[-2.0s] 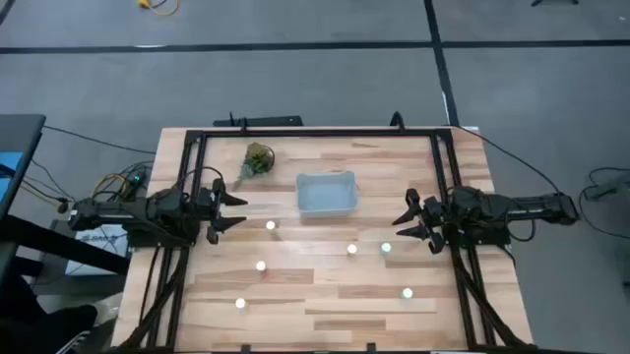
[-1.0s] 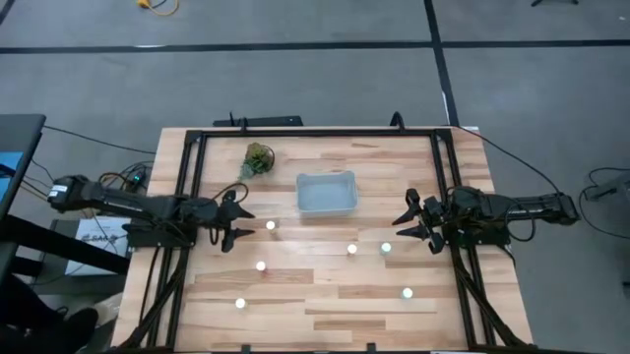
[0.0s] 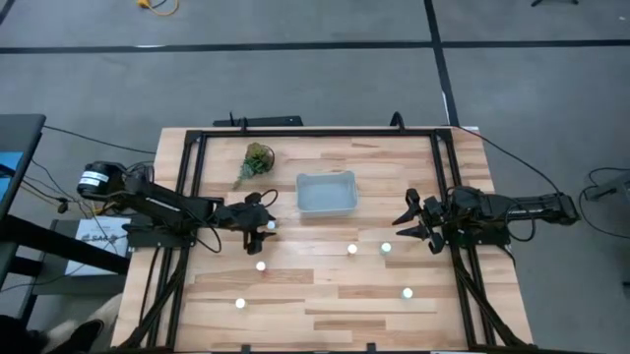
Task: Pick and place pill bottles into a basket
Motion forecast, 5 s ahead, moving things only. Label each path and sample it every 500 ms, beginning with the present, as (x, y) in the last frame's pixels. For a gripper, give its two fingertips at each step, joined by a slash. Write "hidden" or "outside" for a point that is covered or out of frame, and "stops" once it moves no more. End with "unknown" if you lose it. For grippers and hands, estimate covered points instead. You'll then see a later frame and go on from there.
white-capped olive pill bottle: (272, 227) (285, 211) (297, 194) (307, 184) stops
robot's left gripper: (277, 220)/(278, 233) (279, 222)/(279, 228) (293, 188)/(294, 195) (317, 182)/(318, 189) (313, 182)/(314, 188) (313, 178)/(314, 186) (313, 175)/(315, 184) (298, 204)/(294, 220) (272, 247)/(270, 266) (259, 251)/(261, 270) (262, 257)/(263, 275)

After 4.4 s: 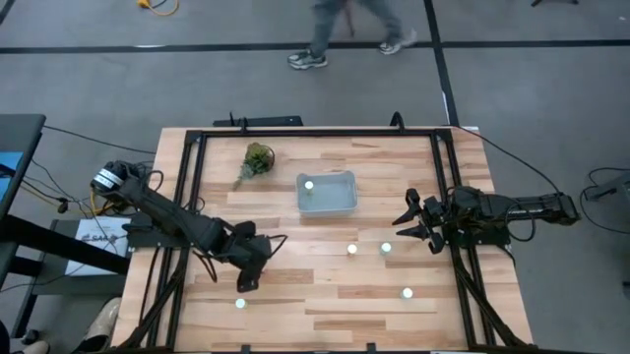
white-capped pink pill bottle: hidden hidden hidden (262, 267) (278, 249) (307, 198) (323, 191) (328, 187) stops
robot's left gripper: (261, 252)/(263, 271) (262, 257)/(263, 275) (263, 256)/(264, 273) (263, 260)/(263, 269) (278, 248)/(279, 256) (309, 187)/(311, 195) (325, 186)/(327, 193) (328, 182)/(330, 188) (328, 182)/(329, 189) (326, 176)/(328, 187) (323, 183)/(323, 196)

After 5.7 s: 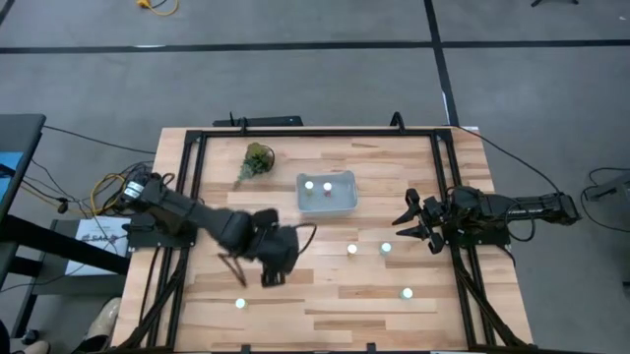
white-capped green pill bottle: (241, 304) hidden hidden hidden hidden hidden hidden hidden (317, 201) stops
robot's left gripper: (283, 243)/(284, 258) (256, 278)/(263, 293) (243, 296)/(251, 309) (239, 295)/(247, 307) (239, 298)/(247, 309) (240, 298)/(245, 307) (261, 274)/(266, 280) (304, 207)/(308, 213) (311, 193)/(314, 199) (303, 199)/(305, 205) (310, 198)/(311, 204)

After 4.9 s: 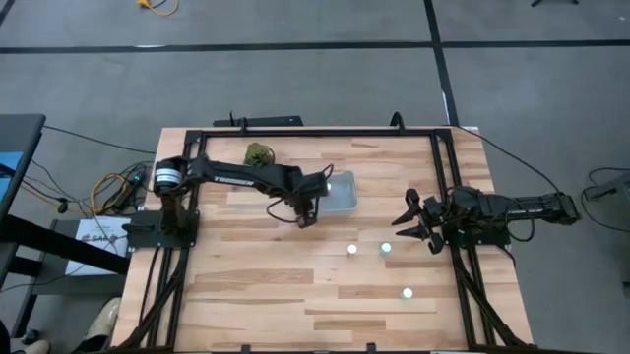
robot's left gripper: (307, 198)/(309, 204) (304, 201)/(306, 207) (304, 200)/(306, 208) (308, 189)/(311, 201) (319, 167)/(321, 181) (313, 173)/(312, 191) (258, 173)/(256, 191) (239, 184)/(236, 201) (233, 186)/(231, 202) (238, 184)/(238, 199) (236, 184)/(236, 198)

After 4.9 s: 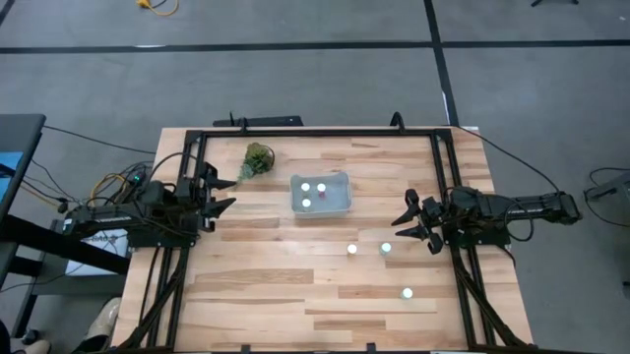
robot's left gripper: (236, 183)/(236, 198) (240, 185)/(241, 199) (246, 187)/(248, 200) stops
robot's right gripper: (395, 234)/(392, 226) (395, 234)/(392, 226) (395, 234)/(392, 226) (395, 234)/(392, 226) (395, 234)/(392, 226) (397, 224)/(394, 216) (405, 208)/(402, 199) (388, 214)/(388, 203) (390, 246)/(390, 230) (387, 257)/(388, 241) (382, 255)/(383, 243)

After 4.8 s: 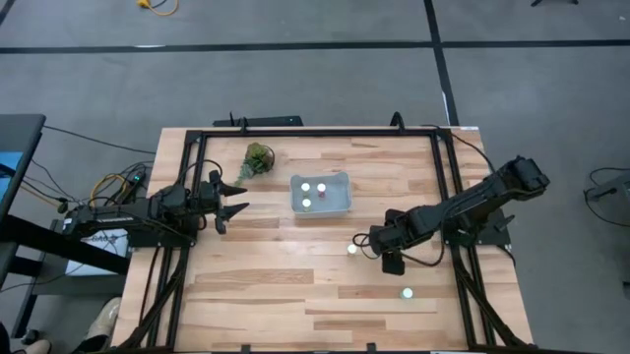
white-capped teal pill bottle: hidden hidden hidden (351, 193) hidden hidden hidden hidden hidden (334, 189) (334, 189)
robot's right gripper: (383, 257)/(384, 241) (380, 249)/(380, 242) (361, 211)/(361, 204) (344, 196)/(344, 189) (336, 190)/(335, 183) (334, 185)/(333, 178) (333, 188)/(332, 181) (331, 190)/(330, 182) (326, 186)/(324, 175) (348, 233)/(344, 217) (353, 261)/(351, 245)

